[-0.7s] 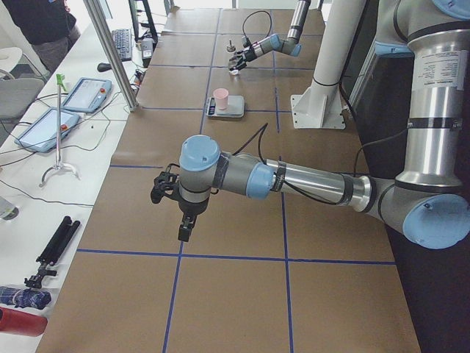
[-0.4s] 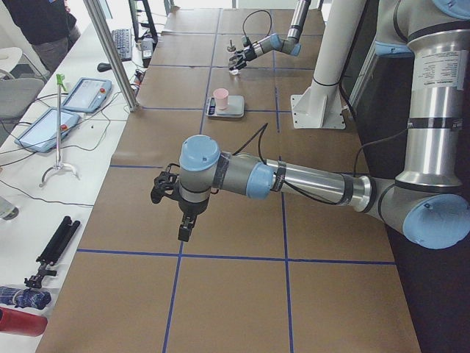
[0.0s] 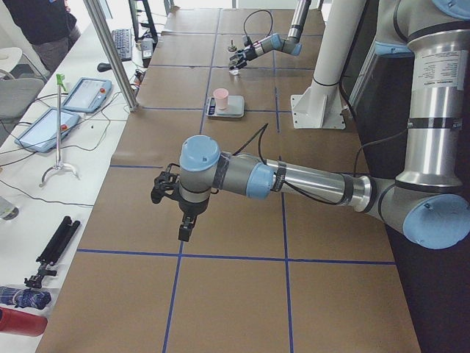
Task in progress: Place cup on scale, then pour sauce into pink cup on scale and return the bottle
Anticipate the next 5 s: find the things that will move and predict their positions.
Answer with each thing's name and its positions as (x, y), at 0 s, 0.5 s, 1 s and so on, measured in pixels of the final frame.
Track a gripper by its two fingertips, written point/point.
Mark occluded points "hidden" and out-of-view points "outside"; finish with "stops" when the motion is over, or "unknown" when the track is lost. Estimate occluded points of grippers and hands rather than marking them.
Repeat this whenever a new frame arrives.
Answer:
robot's left gripper: (186, 238)/(195, 213) (186, 238)/(195, 213) (186, 237)/(195, 212) (186, 235)/(195, 210) (186, 235)/(196, 210) (186, 233)/(196, 208) (186, 232)/(196, 208) (188, 234)/(197, 209) (196, 240)/(204, 215) (204, 245)/(210, 219) (210, 249)/(215, 222)
robot's right gripper: (230, 67)/(229, 59) (234, 67)/(233, 59) (240, 66)/(238, 58) (246, 59)/(243, 52) (246, 49)/(243, 42) (235, 34)/(232, 28) (230, 17)/(229, 12) (234, 12)/(234, 7) (242, 1)/outside (245, 2)/outside (245, 3)/outside

